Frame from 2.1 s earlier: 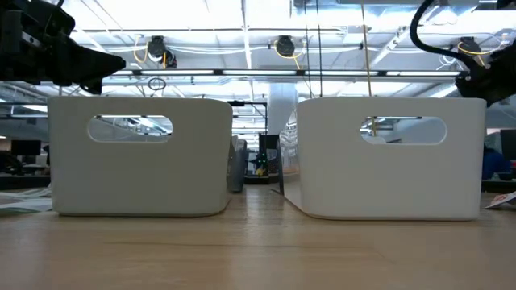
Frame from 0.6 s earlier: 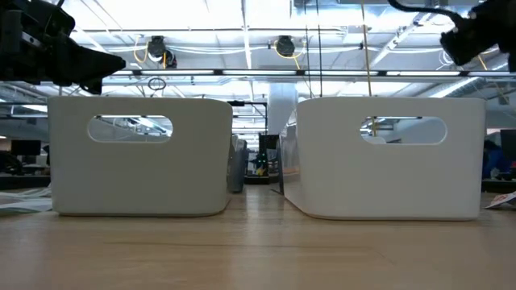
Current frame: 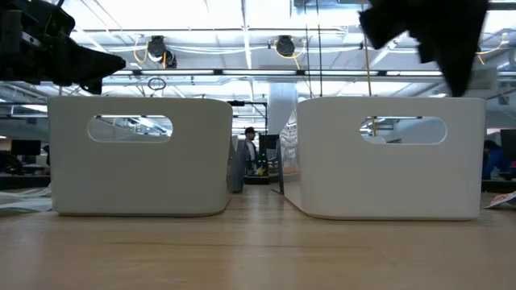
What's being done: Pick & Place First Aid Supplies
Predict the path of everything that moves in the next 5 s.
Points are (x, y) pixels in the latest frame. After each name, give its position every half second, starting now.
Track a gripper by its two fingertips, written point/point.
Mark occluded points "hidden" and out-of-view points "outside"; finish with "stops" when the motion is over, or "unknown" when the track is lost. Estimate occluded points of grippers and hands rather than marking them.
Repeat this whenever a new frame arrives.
white printed gauze packet: (471, 81) (385, 82) hidden hidden hidden hidden hidden hidden hidden hidden hidden
robot's right gripper: (455, 95)/(455, 95) (378, 94)/(378, 94) (367, 134)/(366, 137) (377, 94)/(372, 107) (421, 82)/(419, 93) outside outside outside outside outside outside

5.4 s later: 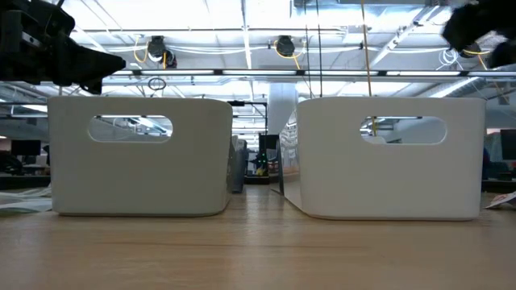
small red and white sachet: hidden (418, 84) (381, 123) hidden hidden hidden hidden hidden hidden hidden hidden
small red and white sachet: (505, 200) (505, 200) (505, 200) (505, 200) (505, 200) (505, 200) (505, 200) (504, 200) (503, 200) (502, 201) (504, 149)
robot's right gripper: outside (419, 88)/(419, 88) (380, 127)/(379, 127) (380, 144)/(367, 149) (384, 110)/(370, 117) (461, 108)/(445, 115) (492, 126)/(466, 130) outside/(483, 171) (512, 201)/(473, 194) (511, 200)/(509, 200) (508, 151)/(508, 151)

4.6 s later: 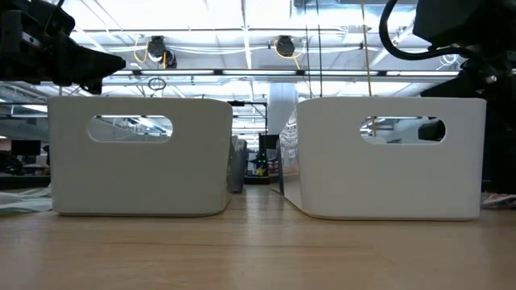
small red and white sachet: (502, 201) (504, 136) (482, 97) (384, 88) (379, 122) hidden hidden hidden hidden hidden hidden
robot's right gripper: (511, 199)/(510, 199) (508, 139)/(508, 139) (492, 106)/(492, 106) (385, 88)/(385, 88) (386, 133)/(386, 133) (381, 163)/(376, 163) (399, 135)/(379, 143) (445, 122)/(450, 129) (480, 122)/(497, 125) (472, 155)/(493, 159) (511, 182)/outside

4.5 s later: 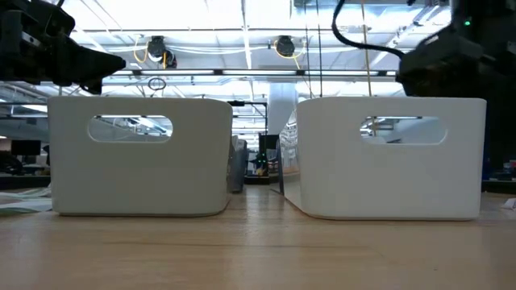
small red and white sachet: (513, 204) (511, 204) (509, 204) (505, 177) (479, 125) (443, 115) hidden hidden hidden hidden hidden
robot's right gripper: (472, 155)/(493, 159) (511, 182)/outside outside outside (514, 115)/(514, 115) (416, 108)/(416, 108) (375, 121)/(375, 121) (365, 175)/(365, 175) (370, 175)/(367, 175) (410, 124)/(409, 129) outside

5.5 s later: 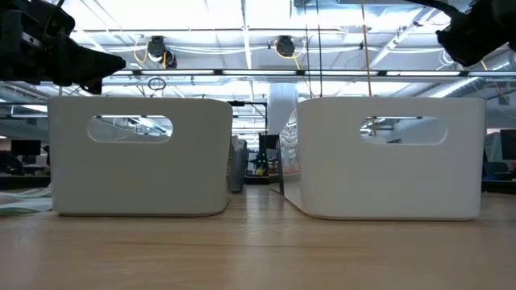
white printed gauze packet: hidden hidden hidden hidden hidden hidden hidden hidden hidden (454, 82) (386, 108)
robot's right gripper: outside outside outside outside outside outside outside outside outside (428, 80)/(428, 81) (362, 101)/(362, 101)

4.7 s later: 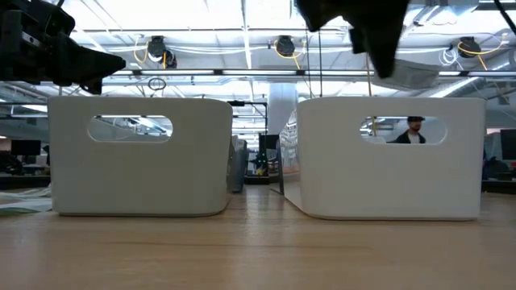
white printed gauze packet: (406, 76) (373, 129) hidden hidden hidden hidden hidden hidden hidden hidden hidden
robot's right gripper: (386, 78)/(386, 78) (354, 127)/(354, 127) (349, 147)/(349, 147) (384, 99)/(372, 108) (465, 98)/(453, 107) outside outside outside outside outside (445, 102)/(445, 102)

